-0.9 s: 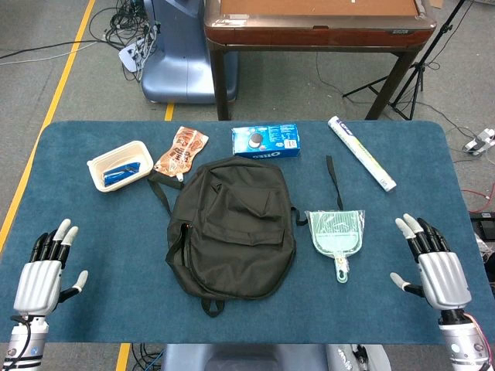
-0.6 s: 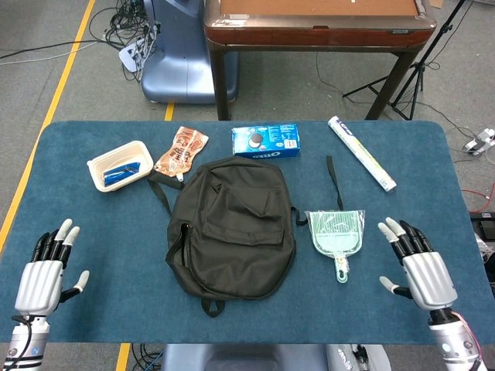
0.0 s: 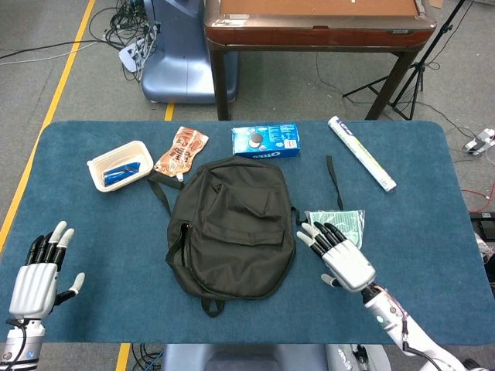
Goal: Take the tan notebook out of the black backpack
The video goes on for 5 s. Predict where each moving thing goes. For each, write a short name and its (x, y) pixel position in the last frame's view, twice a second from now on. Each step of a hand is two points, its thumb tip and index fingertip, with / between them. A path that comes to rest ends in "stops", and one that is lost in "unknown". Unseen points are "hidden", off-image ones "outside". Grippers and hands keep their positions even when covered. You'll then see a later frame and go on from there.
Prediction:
black backpack: (231, 229) (231, 229) (230, 229) (225, 233) stops
left robot hand: (82, 274)/(72, 230) (79, 275)/(68, 231) (78, 277)/(66, 232) (77, 278)/(65, 233) (77, 278)/(64, 233) (78, 277)/(67, 232) (103, 271)/(105, 232) (154, 274)/(163, 251) (186, 273)/(202, 257) (195, 270)/(219, 253) (194, 263)/(218, 247)
right robot hand: (323, 276)/(299, 233) (304, 263)/(276, 226) (286, 263)/(255, 230) (271, 274)/(237, 242) (260, 272)/(240, 259) (259, 269)/(246, 261) (262, 249)/(251, 237) (265, 231)/(258, 216) (269, 225)/(264, 209) (271, 225)/(267, 208) (273, 227)/(269, 210)

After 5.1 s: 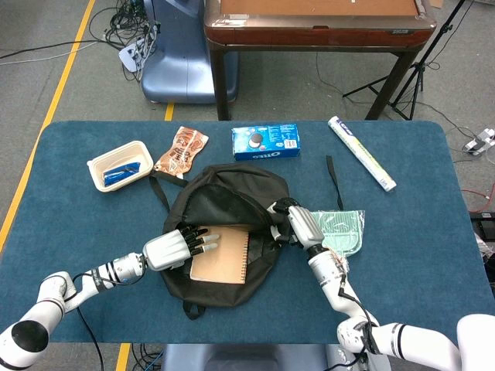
black backpack: (224, 235) (227, 234) (232, 232) stops
tan spiral notebook: (220, 253) (224, 253) (232, 250) (237, 249) (240, 254) (219, 258) (169, 227) (160, 205) (194, 191) (220, 211) (218, 236)
left robot hand: (193, 261)/(217, 246) (200, 264)/(230, 247) (209, 265)/(230, 248) (217, 261)/(227, 254) (223, 263)/(228, 254) (206, 254)/(208, 242) (154, 226)/(151, 210) (146, 203)/(141, 188) (183, 188)/(181, 174) (202, 209)/(205, 193) (181, 234)/(192, 197)
right robot hand: (273, 227)/(270, 210) (275, 226)/(272, 209) (278, 224)/(274, 208) (279, 220)/(277, 204) (284, 213)/(287, 196) (283, 219)/(284, 201) (285, 258)/(267, 220) (295, 271)/(273, 224) (317, 264)/(302, 212) (328, 257)/(320, 204) (341, 252)/(337, 198)

